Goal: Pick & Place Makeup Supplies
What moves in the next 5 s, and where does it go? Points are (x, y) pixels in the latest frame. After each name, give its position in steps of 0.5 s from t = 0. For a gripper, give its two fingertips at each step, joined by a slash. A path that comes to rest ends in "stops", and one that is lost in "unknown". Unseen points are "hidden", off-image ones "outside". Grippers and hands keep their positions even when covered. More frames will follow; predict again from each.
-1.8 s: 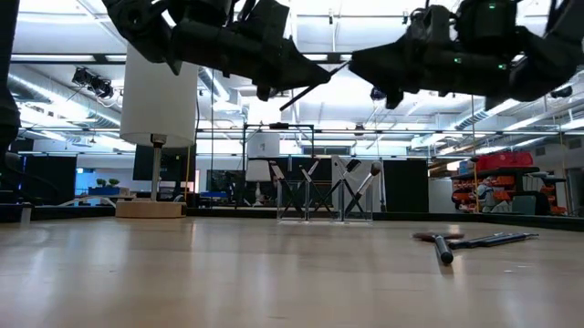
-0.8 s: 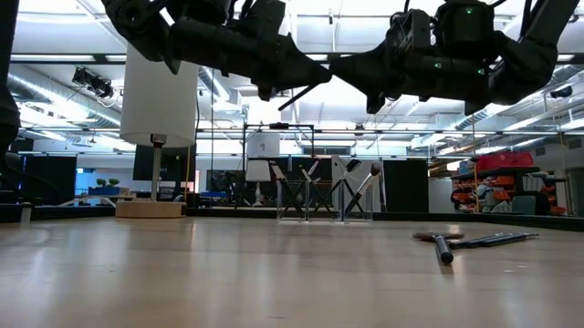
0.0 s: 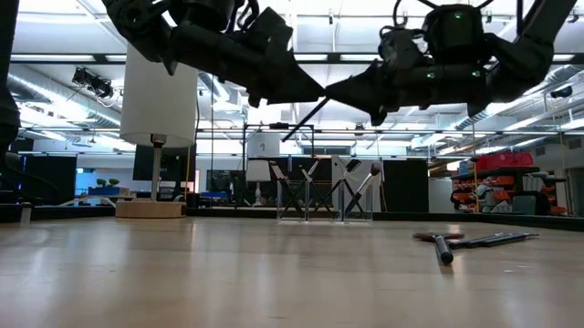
thin black liner brush: (312, 113) (319, 129) (329, 168) (335, 184) (337, 184) stops
slim black makeup brush: (484, 241) (484, 241) (484, 241) (484, 241) (484, 241) (484, 241) (484, 241) (484, 241) (480, 241) (459, 235) (426, 227)
black angled brush with silver ferrule: (507, 240) (507, 240) (507, 240) (507, 240) (507, 240) (507, 240) (507, 240) (507, 240) (503, 239) (490, 237) (474, 235)
long black brush with silver ferrule: (493, 241) (493, 241) (493, 241) (493, 241) (493, 241) (493, 241) (493, 241) (493, 241) (489, 241) (468, 233) (438, 220)
thick brush with brown bristles: (439, 247) (439, 247) (439, 247) (439, 247) (439, 247) (439, 247) (439, 247) (439, 247) (435, 246) (404, 244) (357, 241)
robot's left gripper: (319, 96)/(324, 92) (309, 102)/(318, 97) (310, 102)/(320, 95) (310, 102)/(320, 96) (310, 102)/(320, 96) (310, 102)/(320, 96) (311, 101)/(321, 93) (309, 104)/(319, 96) (309, 104)/(319, 97) (309, 105)/(319, 98) (317, 140)/(321, 132)
robot's right gripper: (327, 91)/(327, 92) (320, 110)/(321, 110) (335, 157)/(336, 157) (326, 161)/(331, 161) (352, 116)/(352, 116) (449, 146)/(437, 143) (491, 86)/(471, 89) (480, 174)/(466, 176) (509, 242)/(480, 235) (491, 260)/(479, 257) (460, 241)/(457, 240)

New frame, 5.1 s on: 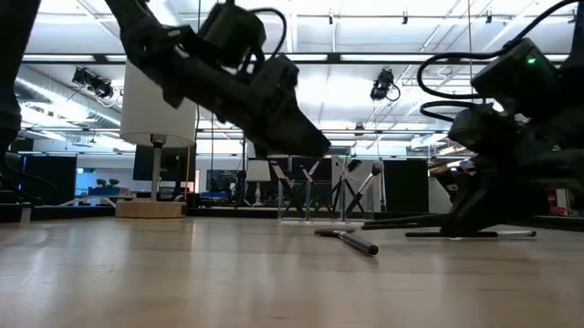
slim black makeup brush: (420, 225) (403, 224) (402, 224) (406, 229) (408, 232) (403, 229) stops
black angled brush with silver ferrule: (471, 234) (455, 235) (454, 235) (456, 235) (456, 235) (454, 235) (453, 235) (453, 235) (453, 235) (439, 234) (418, 233)
long black brush with silver ferrule: (433, 218) (416, 218) (415, 218) (415, 227) (413, 232) (409, 222) (411, 223) (409, 222) stops
robot's left gripper: (324, 153)/(328, 145) (369, 173)/(375, 167) (377, 183)/(383, 178) (372, 190)/(378, 185) (372, 190)/(378, 185) (372, 190)/(378, 185) (372, 190)/(378, 185) (378, 191)/(384, 185) (388, 204)/(395, 200) (385, 229)/(391, 227) (389, 226)/(391, 225)
robot's right gripper: (450, 236)/(447, 235) (435, 245)/(433, 245) (432, 240)/(430, 240) (433, 238)/(426, 237) (429, 233)/(422, 233) (426, 233)/(424, 233) (429, 233)/(426, 232) (428, 232)/(426, 232) (424, 231)/(421, 231) (422, 227)/(418, 227) (425, 232)/(422, 232)

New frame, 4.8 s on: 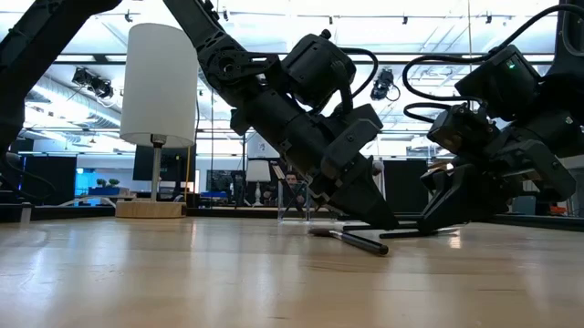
slim black makeup brush: (401, 226) (401, 229) (370, 188) (335, 136) (307, 78) (325, 67) (324, 61) (323, 60) (322, 61) (325, 79) (329, 102)
long black brush with silver ferrule: (406, 218) (408, 220) (414, 230) (429, 238) (450, 242) (446, 242) (450, 243) (451, 243) (446, 242) stops
robot's left gripper: (388, 227)/(392, 225) (390, 226)/(390, 226) (389, 216)/(390, 216) (332, 140)/(332, 140) (298, 92)/(298, 92) (321, 75)/(321, 74) (324, 64)/(325, 63) (324, 67)/(324, 66) (323, 68)/(325, 66) (319, 81)/(323, 76) (287, 90)/(298, 88)
robot's right gripper: (423, 229)/(419, 229) (424, 231)/(421, 231) (417, 180)/(408, 183) (433, 82)/(419, 93) (416, 90)/(409, 98) (372, 58)/(368, 67) (347, 41)/(342, 51) (345, 27)/(340, 36) (342, 35)/(341, 36) (338, 53)/(338, 54) (331, 87)/(332, 87)

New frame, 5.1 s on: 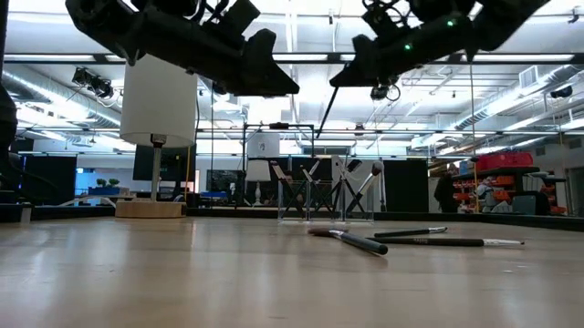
slim black makeup brush: (330, 107) (336, 158) (342, 182) stops
robot's left gripper: (287, 91)/(298, 89) (287, 91)/(298, 89) (287, 92)/(298, 89) (287, 92)/(298, 90) (287, 92)/(298, 90) (287, 91)/(298, 89) (287, 92)/(298, 90) (287, 91)/(298, 88) (295, 93)/(305, 87) (301, 93)/(309, 84) (310, 86)/(312, 71)
robot's right gripper: (331, 83)/(332, 83) (335, 132)/(335, 132) (331, 149)/(333, 149) (317, 137)/(320, 135) (341, 128)/(340, 126) (394, 169)/(387, 163) (426, 188)/(414, 183) (431, 186)/(415, 181) (428, 214)/(413, 209) (426, 249)/(413, 243) (418, 241)/(417, 240)

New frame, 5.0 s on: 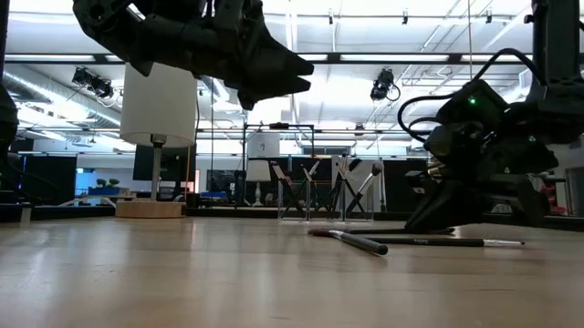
black angled brush with silver ferrule: (402, 231) (399, 230) (395, 229) (387, 223) (379, 218) (364, 219) (325, 114) (319, 49) (329, 45) (331, 50) (331, 55)
robot's left gripper: (310, 86)/(312, 71) (335, 145)/(343, 137) (362, 208)/(373, 209) (363, 217)/(374, 219) (365, 218)/(371, 219) (361, 223)/(362, 224) (336, 163)/(337, 164) (326, 53)/(327, 52) (334, 54)/(335, 53) (334, 56)/(335, 55) (334, 60)/(335, 59)
robot's right gripper: (418, 241)/(417, 240) (400, 228)/(399, 228) (398, 229)/(398, 229) (391, 222)/(390, 222) (384, 216)/(384, 216) (375, 205)/(372, 203) (381, 122)/(374, 125) (405, 50)/(396, 57) (367, 45)/(362, 54) (358, 17)/(350, 28) (355, 20)/(352, 26)

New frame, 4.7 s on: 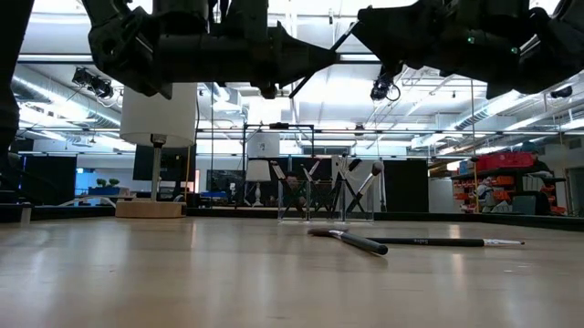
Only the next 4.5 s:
black angled brush with silver ferrule: (331, 52) (331, 56) (327, 70) (328, 105) (323, 137) (312, 160) (309, 176) (307, 182) stops
robot's left gripper: (334, 57)/(335, 56) (334, 63)/(335, 62) (333, 69)/(335, 66) (322, 91)/(330, 85) stops
robot's right gripper: (357, 18)/(350, 28) (355, 22)/(353, 24) (353, 30)/(352, 31) (344, 90)/(344, 90) (321, 78)/(322, 78) (309, 128)/(310, 128) (308, 139)/(311, 139) (304, 108)/(308, 108) (346, 76)/(348, 80) (396, 138)/(395, 141)

